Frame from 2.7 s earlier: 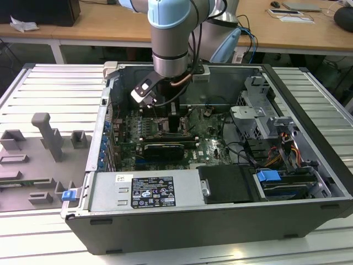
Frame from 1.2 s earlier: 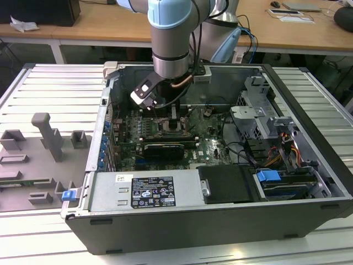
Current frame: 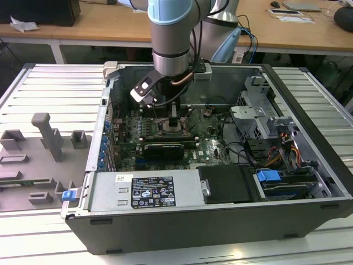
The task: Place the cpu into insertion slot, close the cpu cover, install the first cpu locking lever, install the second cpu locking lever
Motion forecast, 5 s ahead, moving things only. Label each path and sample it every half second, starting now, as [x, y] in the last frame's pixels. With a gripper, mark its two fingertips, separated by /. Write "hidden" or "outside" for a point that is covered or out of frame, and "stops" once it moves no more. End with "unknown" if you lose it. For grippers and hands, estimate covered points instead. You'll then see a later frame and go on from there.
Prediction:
gripper: [174, 126]/[173, 126] [174, 126]/[174, 125] [174, 123]/[174, 123] [174, 121]/[174, 121] [176, 121]/[176, 121] [180, 121]/[180, 121] [181, 119]/[181, 118] [187, 117]/[187, 117] [191, 115]/[191, 115] [194, 113]/[194, 113] [199, 113]/[199, 113]

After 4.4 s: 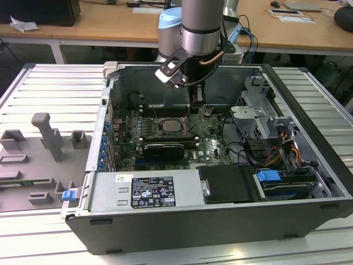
gripper: [194, 114]/[194, 114] [198, 113]/[198, 113] [203, 112]/[203, 112] [206, 111]/[206, 111] [207, 112]/[207, 112] [205, 114]/[205, 114] [202, 114]/[202, 114] [200, 114]/[200, 114] [198, 114]/[198, 114] [196, 114]/[196, 114] [193, 114]/[193, 114]

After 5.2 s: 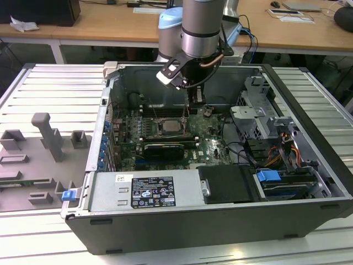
metal CPU socket cover: [184, 118] [179, 120] [172, 125] stops
gripper: [192, 114]/[192, 114] [189, 114]/[189, 114] [186, 115]/[186, 115] [183, 116]/[183, 116] [180, 116]/[180, 116] [177, 117]/[177, 116] [175, 117]/[175, 117] [173, 117]/[173, 117] [173, 117]/[173, 117] [173, 114]/[173, 114] [174, 106]/[174, 106]

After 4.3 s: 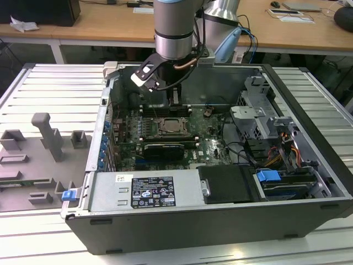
gripper: [173, 115]/[173, 115] [174, 111]/[174, 110] [174, 106]/[174, 106] [174, 106]/[174, 106] [174, 106]/[174, 106] stops

